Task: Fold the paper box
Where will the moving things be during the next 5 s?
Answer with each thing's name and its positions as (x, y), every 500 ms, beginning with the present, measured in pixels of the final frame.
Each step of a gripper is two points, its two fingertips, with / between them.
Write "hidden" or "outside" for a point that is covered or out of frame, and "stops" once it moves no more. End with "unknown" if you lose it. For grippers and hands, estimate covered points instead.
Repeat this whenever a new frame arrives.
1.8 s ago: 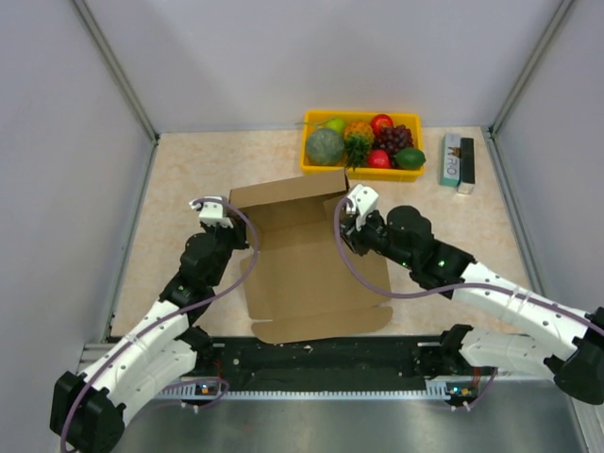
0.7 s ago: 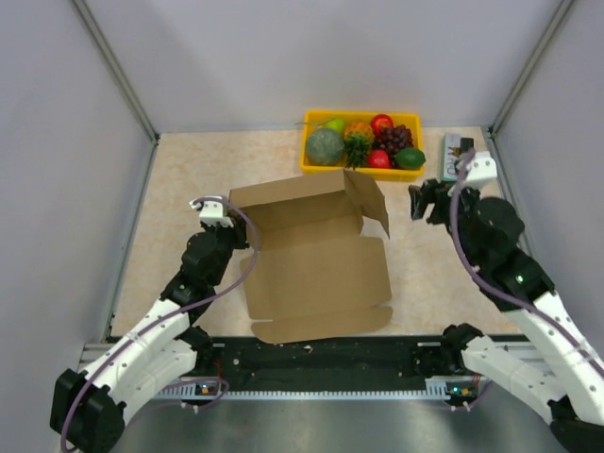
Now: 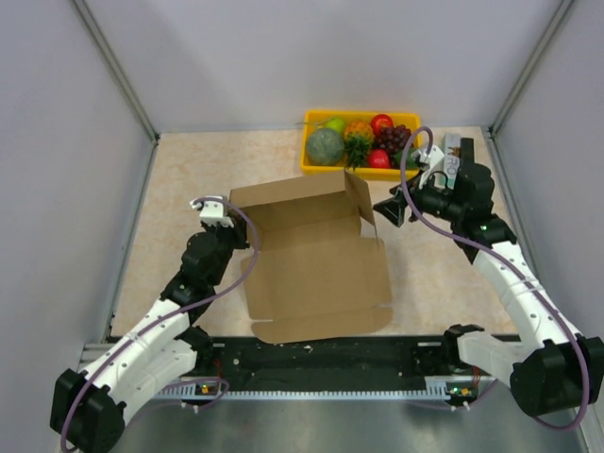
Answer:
brown cardboard box: (311, 255) (311, 255) (310, 256) (308, 256) (308, 255) (308, 255) (306, 255) (306, 253) (309, 254) (306, 264) (305, 272)
robot's right gripper: (374, 205)/(389, 191) (355, 220)/(366, 201) (342, 216)/(353, 197) (335, 211)/(348, 195) (346, 193)/(347, 192) (339, 195)/(348, 190) (341, 194)/(347, 191) (345, 189)/(346, 188) (350, 202)/(352, 201) (343, 204)/(358, 199) (346, 221)/(369, 213)

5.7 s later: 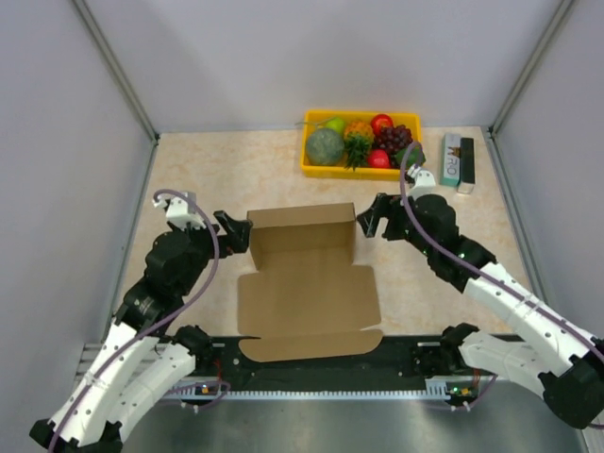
brown cardboard box: (307, 282) (307, 282) (307, 282) (307, 282) (310, 271) (312, 260) (315, 252) (315, 250) (310, 248) (301, 236) (309, 241)
robot's left gripper: (219, 225)/(249, 221) (223, 229)/(251, 225) (193, 236)/(222, 231) (157, 250)/(187, 243) (153, 256)/(183, 250) (171, 244)/(201, 241) (214, 260)/(242, 257) (247, 298)/(266, 288) (263, 281)/(265, 280) (250, 232)/(250, 232) (299, 217)/(299, 217)
robot's right gripper: (359, 216)/(387, 214) (342, 235)/(371, 224) (321, 235)/(341, 203) (305, 230)/(310, 205) (306, 212)/(307, 202) (327, 193)/(327, 192) (366, 179)/(366, 179) (375, 181)/(375, 181) (376, 188)/(376, 187) (366, 213)/(367, 212) (349, 246)/(350, 246)

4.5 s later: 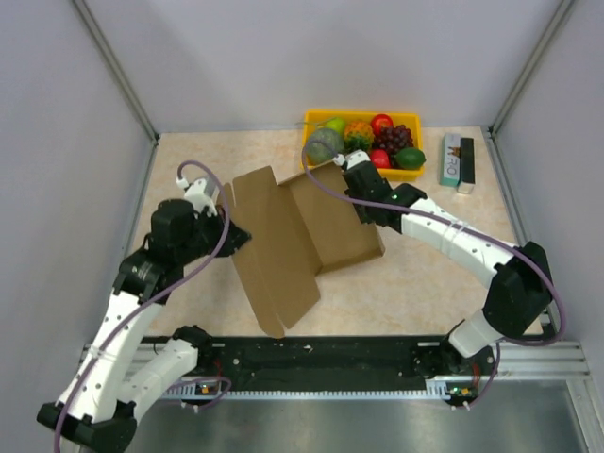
brown cardboard box: (300, 236) (309, 239) (303, 264) (301, 261) (304, 253) (309, 260) (310, 259) (305, 257) (301, 256) stops
robot's left gripper: (249, 236)/(249, 236) (293, 216)/(293, 216) (315, 227)/(315, 227) (314, 227)/(314, 227) (305, 214)/(312, 217) (298, 212)/(312, 220) (286, 205)/(301, 219) (297, 213)/(311, 230) (312, 224)/(324, 239) (296, 231)/(316, 250) (238, 225)/(265, 236)
robot's right gripper: (367, 210)/(368, 209) (352, 241)/(353, 241) (333, 268)/(340, 269) (324, 264)/(343, 268) (344, 250)/(371, 248) (338, 237)/(364, 232) (351, 200)/(375, 187) (342, 198)/(361, 182) (340, 194)/(360, 178) (365, 185)/(391, 178) (350, 225)/(370, 193)

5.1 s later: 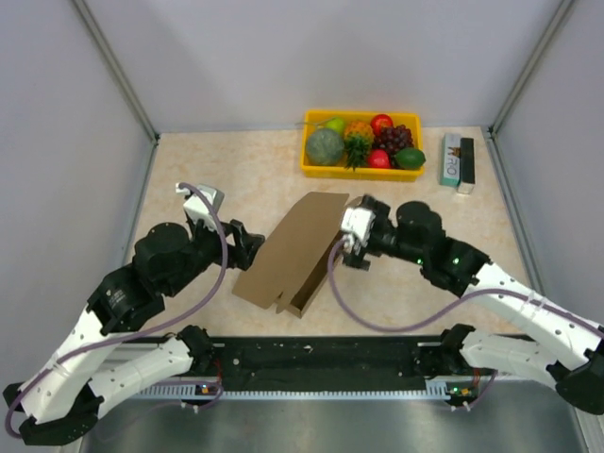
brown cardboard box: (299, 254) (301, 254) (309, 254) (320, 263) (331, 267) (336, 264) (337, 256) (337, 250) (336, 253) (339, 252) (340, 247)
robot's left gripper: (234, 226)/(262, 236) (236, 238)/(262, 253) (244, 241)/(267, 263) (249, 235)/(272, 258) (259, 233)/(280, 259) (281, 224)/(296, 247) (295, 224)/(295, 224) (284, 218)/(284, 218) (291, 229)/(291, 229) (293, 227)/(293, 227) (293, 222)/(293, 222)
robot's right gripper: (340, 247)/(352, 209) (333, 250)/(327, 227) (322, 226)/(322, 226) (335, 217)/(335, 217) (348, 214)/(348, 214) (346, 214)/(346, 214) (346, 213)/(351, 175) (404, 187)/(433, 167) (395, 185)/(403, 163) (386, 203)/(389, 186) (380, 201)/(381, 197)

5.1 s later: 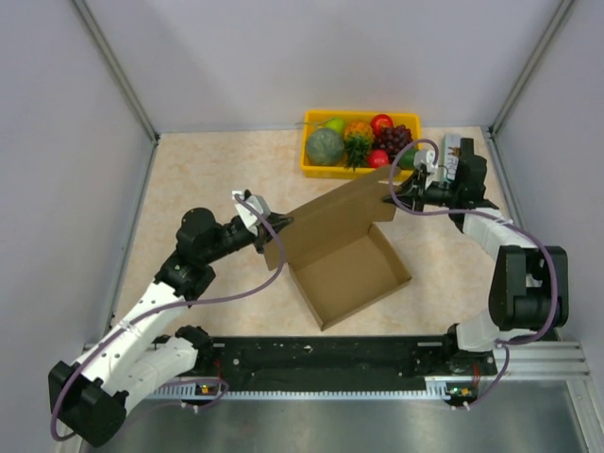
brown cardboard box: (341, 246) (339, 237) (338, 235) (336, 235) (331, 236) (327, 235) (326, 237) (325, 236) (324, 233) stops
robot's left gripper: (291, 217)/(291, 217) (242, 200)/(273, 215) (240, 229)/(265, 238) (260, 224)/(272, 230) (266, 215)/(266, 216) (269, 208)/(274, 209) (256, 212)/(269, 213) (269, 216)/(271, 216) (269, 209)/(273, 209) (266, 200)/(268, 199) (267, 205)/(269, 204)
robot's right gripper: (381, 198)/(381, 197) (381, 194)/(381, 194) (382, 193)/(382, 193) (382, 193)/(382, 193) (366, 191)/(366, 191) (369, 198)/(369, 198) (371, 200)/(371, 200) (372, 201)/(372, 201) (372, 202)/(372, 202) (365, 193)/(365, 193) (368, 198)/(368, 198)

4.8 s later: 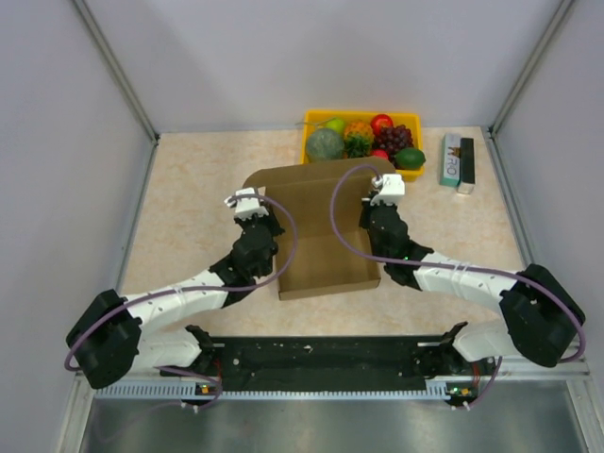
brown cardboard box: (322, 227) (322, 231) (324, 234) (326, 244) (328, 246) (328, 246) (326, 257) stops
robot's left gripper: (267, 203)/(269, 203) (268, 209)/(270, 208) (273, 222)/(274, 222) (273, 230)/(273, 230) (276, 232)/(277, 232) (276, 233)/(277, 232) (265, 246)/(280, 243) (257, 262)/(273, 264) (267, 221)/(288, 229) (272, 238)/(295, 242) (272, 244)/(292, 247)
robot's right gripper: (368, 197)/(368, 197) (368, 201)/(369, 201) (371, 214)/(371, 214) (368, 231)/(383, 229) (367, 267)/(390, 255) (317, 165)/(337, 174) (307, 197)/(320, 215) (305, 218)/(317, 230) (306, 250)/(316, 253) (312, 255)/(325, 256) (355, 249)/(380, 255)

